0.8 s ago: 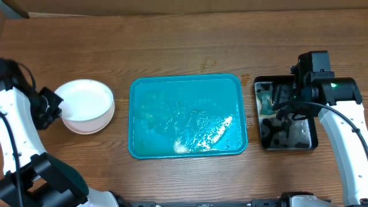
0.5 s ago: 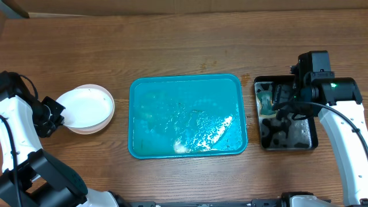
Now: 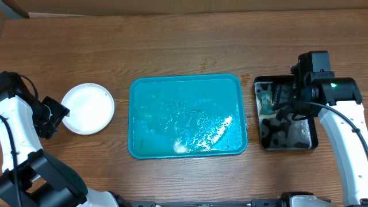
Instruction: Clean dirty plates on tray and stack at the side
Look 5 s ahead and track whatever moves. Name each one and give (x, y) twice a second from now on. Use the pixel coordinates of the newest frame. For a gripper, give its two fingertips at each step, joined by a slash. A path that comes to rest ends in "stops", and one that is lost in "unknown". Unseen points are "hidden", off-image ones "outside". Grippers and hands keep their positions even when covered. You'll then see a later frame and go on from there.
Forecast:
robot's left gripper: (58, 130)/(68, 116) (88, 121)/(112, 105) (105, 136)/(133, 125) (99, 126)/(132, 124) (98, 131)/(131, 129) (99, 134)/(132, 133) stops
robot's right gripper: (276, 102)/(297, 106) (265, 94)/(294, 100) (265, 101)/(295, 109) (276, 113)/(308, 119) (279, 116)/(311, 123) (279, 116)/(311, 123) (285, 123)/(319, 129) (283, 121)/(315, 121) (273, 113)/(302, 109) (267, 117)/(294, 115) (267, 117)/(294, 115)

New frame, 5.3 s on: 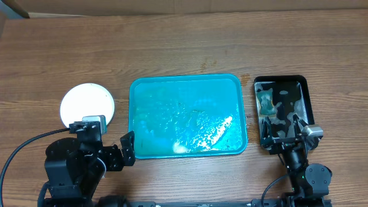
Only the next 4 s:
robot's left gripper: (99, 135)/(132, 133) (98, 136)/(132, 135) (109, 135)/(138, 133) (106, 116)/(138, 120) (110, 120)/(141, 124) stops

